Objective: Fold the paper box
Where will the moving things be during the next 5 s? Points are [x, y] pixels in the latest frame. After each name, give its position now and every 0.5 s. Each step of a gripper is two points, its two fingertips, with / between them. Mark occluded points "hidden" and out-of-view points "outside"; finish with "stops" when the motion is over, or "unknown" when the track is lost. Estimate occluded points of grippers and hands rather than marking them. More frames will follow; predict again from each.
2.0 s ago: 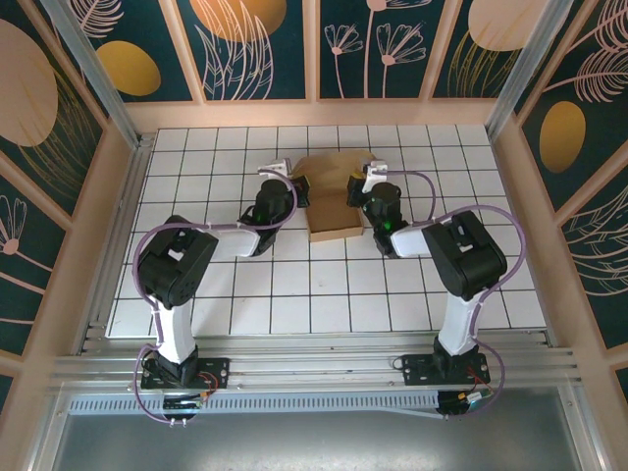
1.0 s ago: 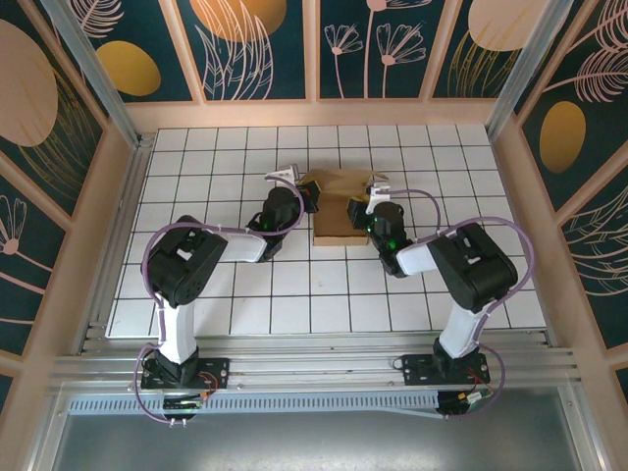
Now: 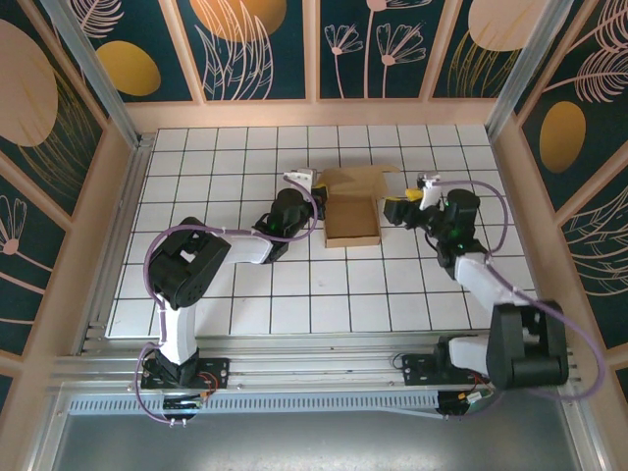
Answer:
brown cardboard box: [353, 204] [355, 204] [357, 204] [355, 205] [353, 212] [351, 224] [349, 229] [353, 230] [357, 232] [360, 234] [363, 235]
robot's left gripper: [323, 187]/[323, 187] [326, 187]/[326, 187] [327, 186]/[327, 186] [329, 183]/[329, 183] [330, 189]/[330, 189] [328, 198]/[328, 198] [329, 201]/[329, 201] [330, 204]/[330, 204] [339, 205]/[339, 205] [339, 212]/[339, 212] [339, 213]/[339, 213]
robot's right gripper: [386, 198]/[406, 192] [385, 188]/[393, 186] [385, 184]/[385, 184] [383, 192]/[383, 192] [383, 199]/[383, 199] [380, 213]/[380, 213] [380, 222]/[380, 222] [378, 230]/[379, 230] [381, 232]/[381, 231] [377, 242]/[386, 240] [380, 243]/[397, 242]

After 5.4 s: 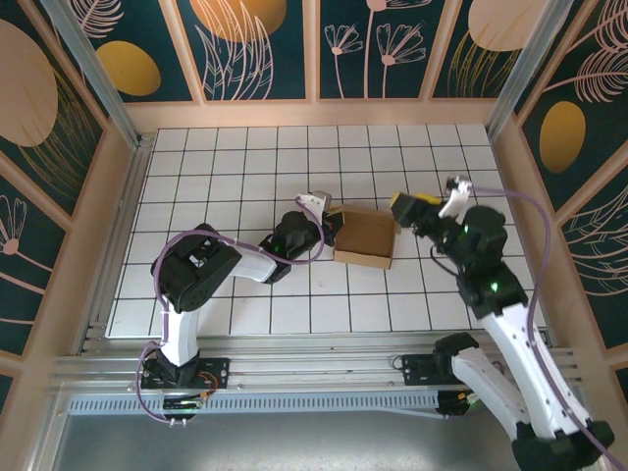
brown cardboard box: [365, 236] [367, 242] [358, 246] [355, 246] [354, 246] [355, 247] [358, 249] [359, 250] stops
robot's left gripper: [341, 215]/[342, 215] [339, 236]/[343, 238] [327, 251]/[337, 256] [313, 244]/[326, 251] [299, 227]/[321, 220] [313, 231]/[331, 218] [327, 243]/[337, 235] [322, 246]/[337, 236] [325, 253]/[339, 243] [330, 256]/[341, 247] [332, 259]/[341, 252]
robot's right gripper: [395, 194]/[414, 197] [380, 198]/[394, 202] [381, 217]/[397, 223] [382, 215]/[398, 221] [393, 194]/[407, 202] [377, 225]/[391, 231] [380, 233]/[390, 240] [383, 230]/[394, 240] [384, 239]/[395, 249] [381, 241]/[390, 251] [380, 246]/[388, 255]

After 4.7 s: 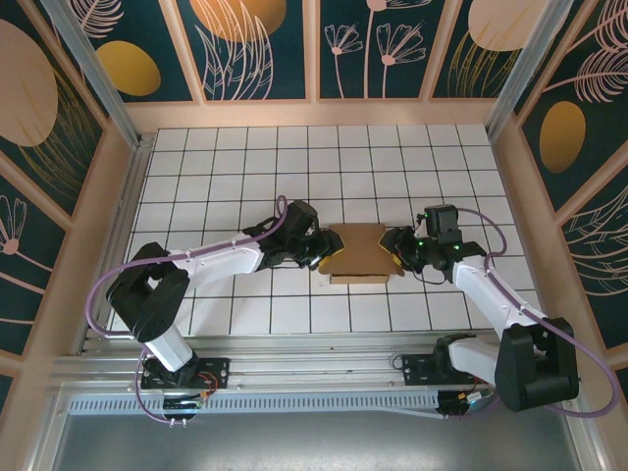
brown cardboard box: [359, 254] [359, 254] [359, 256] [357, 257] [356, 256] [356, 254] [355, 243] [358, 237] [363, 233] [353, 216] [323, 187]
robot's left gripper: [331, 257]/[342, 249] [332, 261]/[340, 255] [331, 263]/[340, 257] [327, 260]/[340, 253] [318, 257]/[333, 252] [324, 255]/[336, 251] [294, 233]/[313, 223] [317, 235]/[337, 224] [343, 226]/[353, 215] [342, 223]/[348, 214] [299, 189]/[303, 178]
robot's right gripper: [380, 244]/[389, 253] [381, 248]/[388, 256] [384, 252]/[392, 259] [381, 255]/[390, 262] [379, 254]/[388, 260] [379, 251]/[386, 255] [380, 243]/[384, 246] [384, 238]/[387, 242] [390, 238]/[393, 242] [391, 221]/[401, 230] [334, 233]/[355, 202]

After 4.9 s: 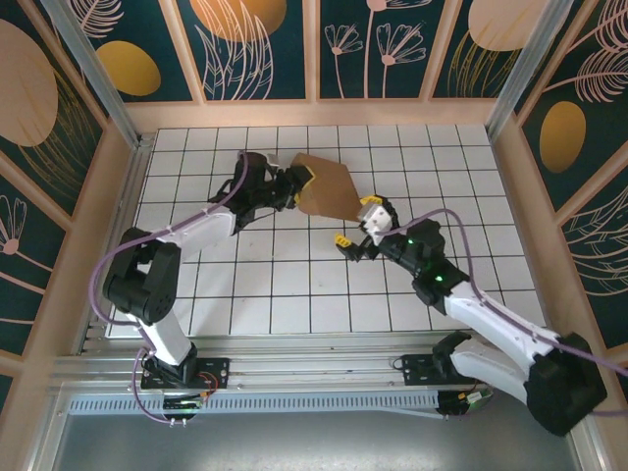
brown cardboard box: [326, 187] [312, 184] [313, 181] [328, 195] [338, 207] [332, 207] stops
robot's left gripper: [307, 190]/[313, 179] [296, 191]/[298, 178] [293, 187]/[297, 166] [240, 131]/[266, 130] [252, 170]/[277, 177] [257, 175]/[279, 179] [273, 179]/[294, 183] [285, 178]/[301, 181] [290, 189]/[302, 191] [292, 190]/[298, 191] [296, 190]/[296, 190]
robot's right gripper: [337, 233]/[361, 203] [325, 211]/[338, 185] [328, 204]/[335, 188] [353, 178]/[357, 160] [348, 214]/[348, 199] [338, 208]/[339, 186] [332, 191]/[337, 166] [359, 166]/[371, 156] [359, 182]/[368, 178] [361, 176]/[367, 173] [360, 175]/[360, 175]

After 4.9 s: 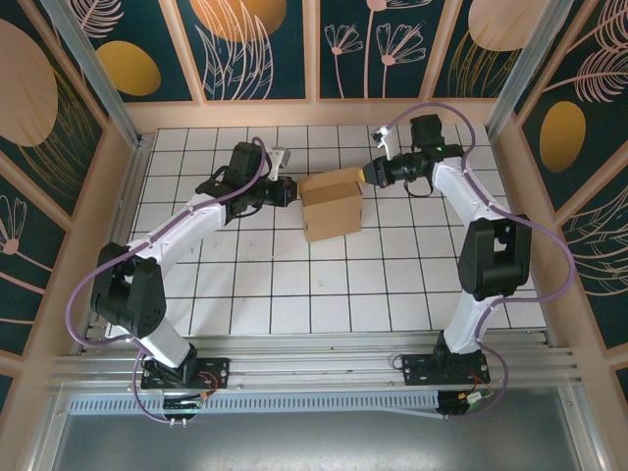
brown cardboard box: [332, 203] [323, 204] [320, 206] [321, 207] [323, 208] [324, 210] [325, 211] [325, 212] [325, 215] stops
robot's left gripper: [296, 190]/[296, 190] [293, 184]/[293, 184] [289, 188]/[289, 188] [289, 192]/[289, 192] [291, 193]/[291, 193] [294, 198]/[294, 198] [294, 199]/[294, 199] [294, 202]/[294, 202] [294, 209]/[294, 209] [288, 220]/[293, 219] [264, 202]/[283, 190]
robot's right gripper: [359, 175]/[361, 175] [356, 183]/[357, 183] [351, 186]/[352, 186] [351, 186]/[352, 186] [352, 187]/[353, 187] [354, 191]/[354, 191] [355, 193]/[355, 193] [354, 195]/[355, 195] [353, 201]/[355, 201] [350, 212]/[361, 211] [360, 174]/[371, 181]

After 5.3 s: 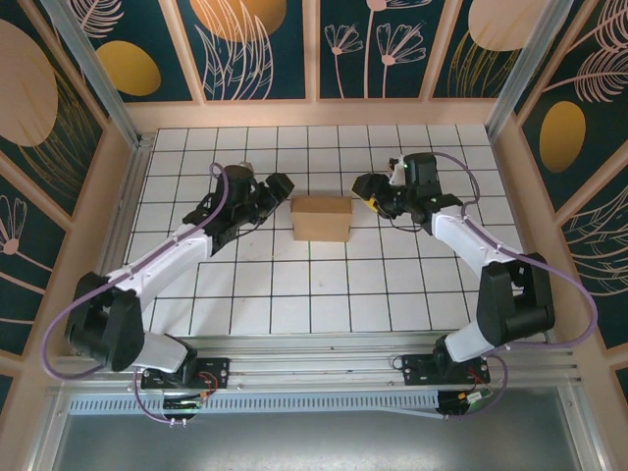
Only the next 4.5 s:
robot's left gripper: [274, 202]/[290, 185] [291, 204]/[297, 198] [291, 204]/[295, 201] [278, 207]/[289, 200] [288, 200]/[289, 199] [293, 202]/[300, 198] [277, 204]/[292, 197] [281, 204]/[295, 198] [295, 205]/[295, 205] [284, 210]/[296, 205]
robot's right gripper: [352, 189]/[364, 200] [349, 199]/[355, 205] [349, 199]/[354, 202] [351, 193]/[359, 198] [348, 196]/[355, 201] [347, 197]/[356, 203] [354, 189]/[364, 195] [352, 196]/[362, 204] [355, 204]/[358, 207] [355, 201]/[361, 205]

